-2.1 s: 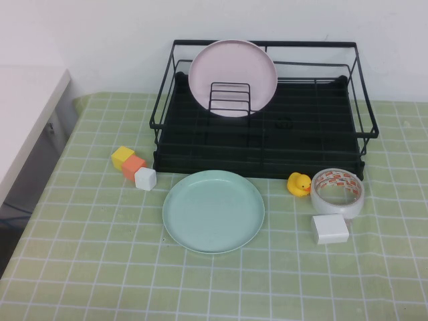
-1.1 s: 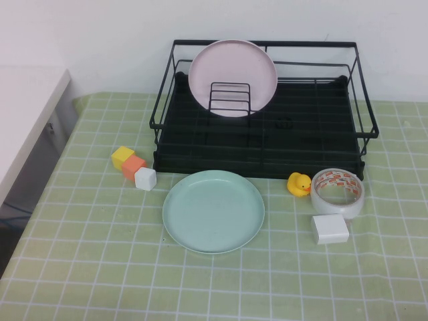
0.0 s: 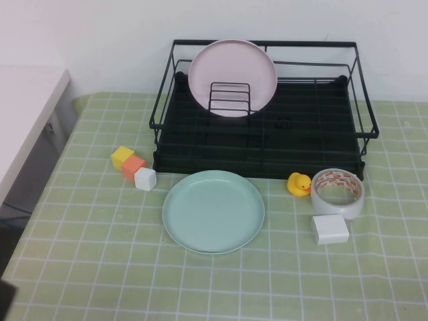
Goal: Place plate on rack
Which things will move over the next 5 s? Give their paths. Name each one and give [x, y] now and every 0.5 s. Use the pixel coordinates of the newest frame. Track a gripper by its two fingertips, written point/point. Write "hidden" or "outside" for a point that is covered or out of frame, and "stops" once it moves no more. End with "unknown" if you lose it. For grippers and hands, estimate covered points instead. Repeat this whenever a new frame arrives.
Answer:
light green plate: [213, 211] [213, 211] [213, 211] [213, 211] [213, 211] [210, 211] [195, 201] [190, 197] [190, 209] [192, 212] [188, 207]
robot's left gripper: outside [47, 179]/[47, 178] [150, 192]/[173, 193] [166, 205]/[186, 208] [166, 213]/[185, 215] [166, 215]/[167, 215] [152, 200]/[152, 199] [125, 211]/[125, 211] [124, 211]/[124, 211] [123, 211]/[123, 211] [115, 202]/[115, 202]
robot's right gripper: outside outside outside outside outside outside outside outside [422, 262]/outside [347, 135]/[353, 122] [239, 136]/[247, 119]

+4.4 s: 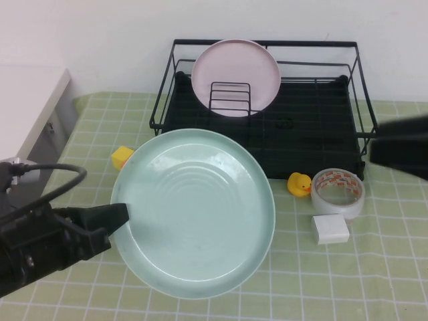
light green plate: [193, 213] [189, 208] [185, 203] [192, 165] [206, 105] [218, 52] [229, 49] [236, 49] [234, 54] [233, 66] [232, 81]
robot's left gripper: [125, 212]/[125, 212] [115, 202]/[115, 202] [115, 202]/[115, 202] [97, 202]/[122, 199] [20, 161]/[23, 160] [69, 266]/[70, 266] [76, 286]/[77, 286] [79, 300]/[79, 300] [75, 298]/[75, 298] stops
robot's right gripper: [373, 147]/[379, 134] [254, 128]/[263, 111] [208, 188]/[212, 175] [210, 180]/[211, 174] [223, 95]/[226, 88] [239, 22]/[241, 14] [247, 47]/[250, 41] [257, 30]/[261, 24] [256, 45]/[260, 39] [255, 54]/[259, 48] [250, 58]/[259, 47]

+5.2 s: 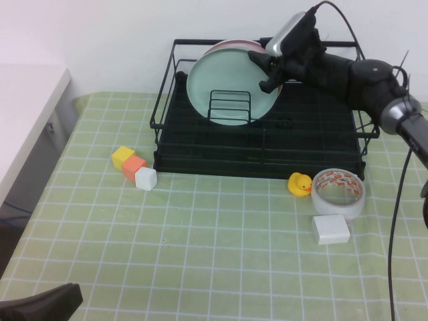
robot's left gripper: [74, 294]/[74, 294] [73, 281]/[73, 281] [69, 277]/[69, 277] [69, 277]/[69, 277] [71, 275]/[71, 275] [75, 280]/[75, 280] [76, 280]/[76, 280] [77, 281]/[77, 281] [82, 287]/[82, 287] stops
robot's right gripper: [249, 55]/[260, 44] [245, 51]/[257, 41] [252, 66]/[262, 60] [254, 47]/[254, 47] outside outside outside outside outside outside outside

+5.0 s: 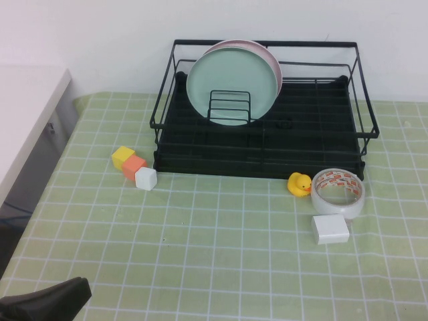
robot's left gripper: [84, 287]/[84, 287] [84, 287]/[84, 287] [84, 287]/[84, 287] [88, 293]/[88, 293] [63, 312]/[63, 312] outside outside outside stops

